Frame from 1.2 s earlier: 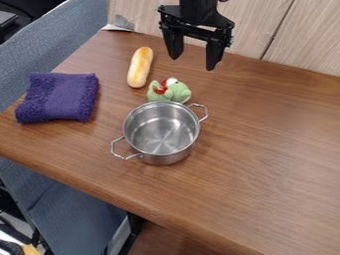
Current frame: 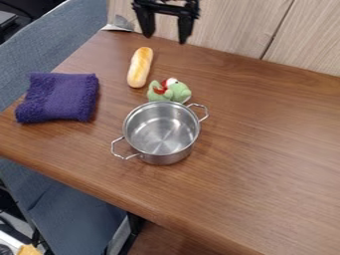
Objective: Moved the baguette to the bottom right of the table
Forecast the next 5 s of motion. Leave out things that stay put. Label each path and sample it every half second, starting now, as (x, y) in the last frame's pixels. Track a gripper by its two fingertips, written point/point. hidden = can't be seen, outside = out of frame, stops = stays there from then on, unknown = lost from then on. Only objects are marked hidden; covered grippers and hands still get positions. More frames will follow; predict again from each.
toy baguette: (140, 67) (140, 67) (141, 67) (142, 67) (145, 67) (145, 65) (140, 57) (155, 39) (193, 71) (227, 129) (247, 168)
black robot gripper: (148, 37)/(182, 44) (118, 37)/(150, 42) (120, 53)/(151, 58) (128, 68)/(157, 73) (132, 71)/(159, 77) (134, 69)/(157, 75) (128, 62)/(151, 69) (142, 44)/(168, 51) (181, 70)/(210, 85) (212, 126)/(240, 147) (231, 163)/(257, 189)

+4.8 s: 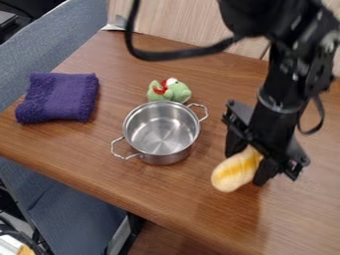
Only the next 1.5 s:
toy baguette: (247, 163) (246, 175) (244, 177) (240, 174)
black robot gripper: (231, 159)/(258, 184) (231, 169)/(256, 196) (227, 169)/(257, 196) (220, 155)/(254, 182)

